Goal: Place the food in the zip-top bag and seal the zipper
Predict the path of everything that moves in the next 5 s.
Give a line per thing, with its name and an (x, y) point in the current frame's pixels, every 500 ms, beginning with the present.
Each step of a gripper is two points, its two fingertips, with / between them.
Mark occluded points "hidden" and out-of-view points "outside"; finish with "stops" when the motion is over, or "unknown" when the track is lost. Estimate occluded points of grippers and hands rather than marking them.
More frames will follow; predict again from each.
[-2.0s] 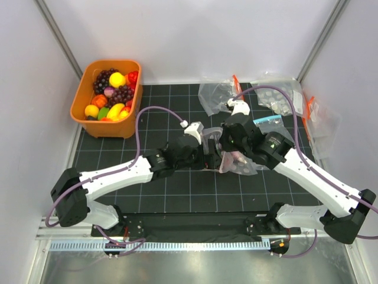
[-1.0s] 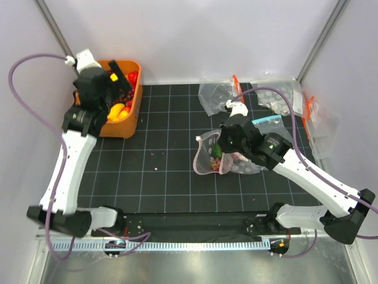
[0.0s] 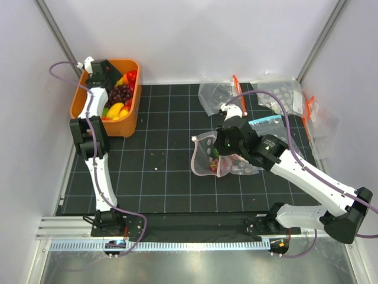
clear dotted zip-top bag with pink zipper: (223, 156) (222, 156) (221, 156) (221, 156) (221, 156) (221, 156) (220, 157) (217, 155) (213, 156) stops
round yellow fruit: (116, 80) (117, 80) (117, 79) (117, 78) (119, 76) (121, 88) (127, 110) (144, 136) (189, 154) (201, 152) (204, 161)
robot's left gripper: (106, 88)/(118, 75) (104, 83)/(110, 70) (107, 81)/(113, 67) (113, 81)/(120, 68) (114, 82)/(120, 70) (116, 87)/(119, 75) (120, 107)/(123, 97) (139, 131)/(145, 126) (180, 146)/(193, 146) (194, 145)/(209, 146) (196, 143)/(216, 146)
robot's right gripper: (216, 145)/(217, 144) (215, 145)/(216, 144) (214, 145)/(215, 144) (213, 145)/(214, 144) (213, 145)/(214, 144) (213, 145)/(214, 145) (212, 146)/(213, 146) (208, 143)/(209, 143) (207, 140)/(208, 140) (213, 139)/(214, 138) (216, 139)/(217, 139)

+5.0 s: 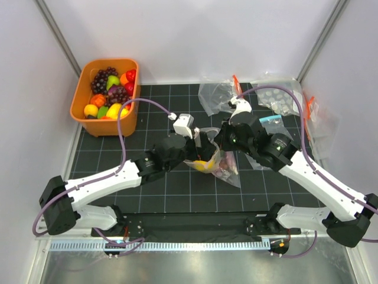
clear dotted zip-top bag with pink zipper: (214, 156) (217, 157) (219, 157) (219, 158) (219, 159) (219, 159) (219, 159) (219, 159) (216, 160) (204, 160) (202, 161)
round yellow fruit: (204, 162) (210, 163) (211, 164) (211, 166) (211, 167) (211, 167) (210, 167) (210, 168) (208, 168) (195, 165) (192, 164)
bunch of red grapes: (118, 95) (118, 95) hidden (118, 95) (118, 96) (118, 96) (120, 98) (125, 104) (148, 114) (179, 127) (192, 136)
robot's left gripper: (195, 143)/(215, 146) (173, 133)/(195, 135) (121, 107)/(141, 99) (108, 92)/(125, 81) (108, 102)/(124, 93) (120, 95)/(121, 94) (118, 93)/(119, 93) (118, 96)/(118, 95) (141, 97)/(142, 97) (174, 111)/(175, 111) (191, 119)/(192, 119)
robot's right gripper: (216, 139)/(217, 139) (219, 141)/(220, 141) (221, 142)/(222, 142) (220, 143)/(221, 143) (219, 145)/(220, 145) (219, 145)/(220, 145) (218, 145)/(219, 145) (217, 146)/(218, 146) (215, 144)/(216, 144) (206, 141)/(206, 141) (202, 139)/(203, 139)

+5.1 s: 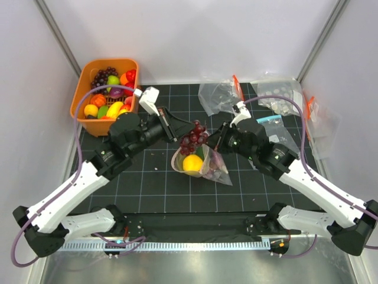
clear dotted zip-top bag with pink zipper: (202, 162) (207, 158) (218, 157) (221, 157) (221, 156) (218, 155) (190, 149) (196, 150) (197, 148) (196, 145) (210, 151)
round yellow fruit: (193, 164) (198, 163) (209, 168) (211, 169) (211, 167) (208, 165) (186, 157) (189, 164) (192, 157) (187, 151) (203, 158)
bunch of red grapes: (194, 138) (202, 144) (208, 154) (213, 155) (213, 153) (209, 152) (189, 146) (193, 156) (196, 148) (196, 145) (211, 154)
robot's left gripper: (193, 124)/(194, 124) (201, 135)/(201, 135) (207, 150)/(208, 150) (209, 151)/(223, 154) (189, 151)/(206, 155) (190, 166)/(193, 166) (184, 133)/(184, 133) (190, 146)/(190, 146) (185, 132)/(185, 132) (180, 133)/(180, 133) (184, 133)/(193, 134)
robot's right gripper: (205, 140)/(205, 140) (210, 137)/(211, 137) (213, 139)/(214, 139) (216, 137)/(217, 137) (219, 137)/(220, 138) (219, 138)/(220, 138) (205, 139)/(206, 139) (219, 130)/(220, 130) (213, 129)/(214, 129) (214, 134)/(215, 134) (219, 123)/(220, 123)

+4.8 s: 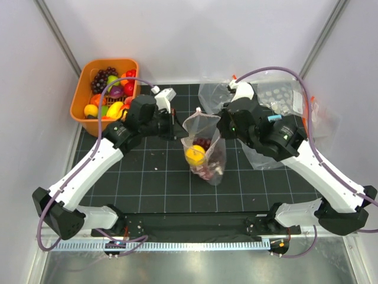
clear dotted zip-top bag with pink zipper: (204, 147) (221, 158) (220, 159) stops
round yellow fruit: (196, 155) (218, 164) stops
bunch of red grapes: (202, 147) (231, 168) stops
red tomato: (131, 75) (131, 75) (131, 75) (130, 72) (127, 66) (127, 66) (129, 71) (130, 72) (127, 83) (127, 93) (132, 107)
robot's left gripper: (188, 134)/(188, 134) (156, 121)/(172, 117) (121, 85)/(135, 72) (119, 92)/(128, 79) (125, 82)/(130, 69) (125, 80)/(127, 72) (123, 87)/(130, 75) (128, 90)/(135, 82) (125, 93)/(132, 85) (121, 100)/(125, 90) (128, 111)/(133, 105)
robot's right gripper: (219, 125)/(220, 124) (218, 137)/(220, 137) (217, 141)/(218, 140) (215, 141)/(216, 141) (217, 142)/(218, 142) (217, 142)/(218, 142) (215, 143)/(216, 143) (213, 144)/(214, 144) (214, 144)/(215, 144) (213, 146)/(215, 146) (211, 148)/(212, 148)

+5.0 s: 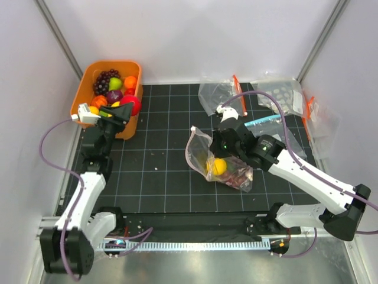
clear dotted zip-top bag with pink zipper: (218, 161) (217, 161) (224, 160) (230, 161) (230, 160) (230, 160) (192, 145) (192, 154) (200, 158) stops
round yellow fruit: (216, 166) (216, 166) (218, 164) (220, 164) (220, 164) (220, 164) (180, 147) (181, 160) (194, 166) (194, 170) (194, 170)
bunch of red grapes: (230, 170) (230, 170) (231, 168) (231, 161) (229, 158) (229, 157) hidden hidden (200, 159) (200, 160) hidden
red tomato: (130, 105) (163, 135) (198, 147) (215, 158) (217, 160) (216, 160) (196, 151) (200, 163) (211, 164) (208, 164) (207, 162)
robot's left gripper: (126, 110)/(131, 103) (156, 136)/(163, 134) (192, 152)/(203, 154) (207, 146)/(226, 152) (189, 145)/(209, 151) (197, 152)/(204, 154) (199, 125)/(199, 125) (197, 145)/(197, 145) (197, 145)/(197, 145) (195, 147)/(195, 147) (200, 143)/(200, 143)
robot's right gripper: (212, 148)/(213, 148) (209, 148)/(210, 147) (215, 143)/(216, 143) (232, 142)/(233, 142) (236, 144)/(237, 144) (236, 144)/(237, 144) (211, 144)/(212, 144) (209, 151)/(210, 151) (204, 142)/(205, 141) (196, 155)/(209, 151) (190, 160)/(210, 151)

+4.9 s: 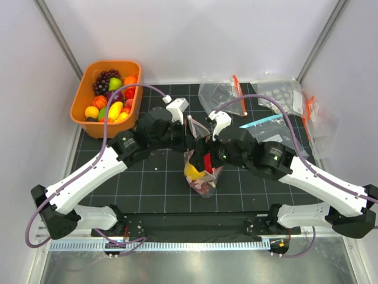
clear dotted zip-top bag with pink zipper: (203, 159) (203, 159) (209, 164) (208, 170) (213, 181) (212, 185) (204, 175) (202, 173) (203, 176) (203, 178) (204, 180)
round yellow fruit: (194, 170) (195, 167) (202, 173) (200, 182) (205, 192) (203, 198) (196, 186) (193, 181) (193, 183) (192, 187) (192, 189)
red tomato: (207, 163) (213, 160) (216, 166) (216, 173) (221, 183) (219, 187) (209, 171) (206, 167) (206, 169) (206, 172) (207, 174)
robot's left gripper: (199, 144)/(199, 144) (202, 139)/(203, 139) (176, 132)/(194, 136) (170, 151)/(185, 160) (181, 141)/(189, 155) (190, 143)/(193, 154) (192, 148)/(192, 148) (193, 151)/(193, 151) (192, 154)/(192, 154) (189, 158)/(189, 158) (188, 157)/(188, 157)
robot's right gripper: (190, 161)/(210, 151) (197, 155)/(210, 149) (215, 153)/(216, 153) (215, 160)/(215, 159) (218, 171)/(218, 170) (217, 177)/(217, 176) (214, 173)/(224, 161) (193, 158)/(202, 147) (183, 151)/(189, 139) (181, 158)/(184, 150) (183, 156)/(184, 153)

